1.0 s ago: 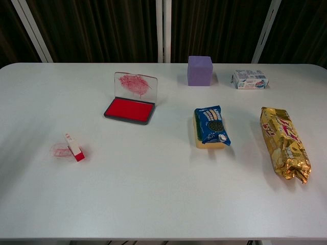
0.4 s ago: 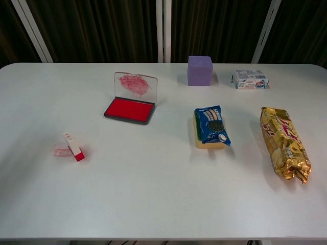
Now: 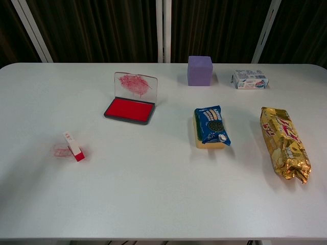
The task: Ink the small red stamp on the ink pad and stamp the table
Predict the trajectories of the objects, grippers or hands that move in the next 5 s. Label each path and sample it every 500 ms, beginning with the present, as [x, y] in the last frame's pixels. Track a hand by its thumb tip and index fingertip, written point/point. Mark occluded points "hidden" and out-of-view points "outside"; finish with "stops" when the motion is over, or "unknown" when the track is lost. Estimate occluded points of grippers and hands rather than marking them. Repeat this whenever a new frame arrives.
small white and red stamp: [75, 148] [75, 148] [75, 148] [75, 148] [74, 147] [72, 147] [71, 146] [81, 119] [123, 97] [128, 101] [130, 101]
silver and black robot hand: outside [28, 142]/[60, 96] [59, 155]/[88, 126] [64, 157]/[86, 137] [69, 153]/[81, 141] [70, 151]/[74, 143] [71, 151]/[71, 142] [82, 123]/[81, 113] [126, 100]/[126, 91] [131, 104]/[130, 95] [132, 104]/[131, 95]

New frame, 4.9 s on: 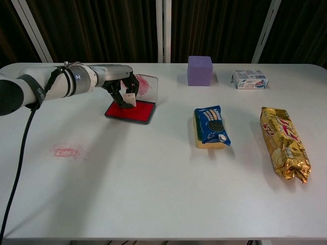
small white and red stamp: [130, 102] [129, 94] [78, 117] [54, 140] [58, 145] [63, 144] [63, 145] [62, 146] stops
silver and black robot hand: [132, 106]/[131, 97] [131, 97]/[130, 88] [81, 120]/[80, 111] [57, 145]/[56, 135] [60, 150]/[60, 140] [61, 148]/[68, 140] [58, 145]/[68, 138] [55, 144]/[67, 138] [51, 143]/[65, 137] [14, 118]/[31, 111] outside

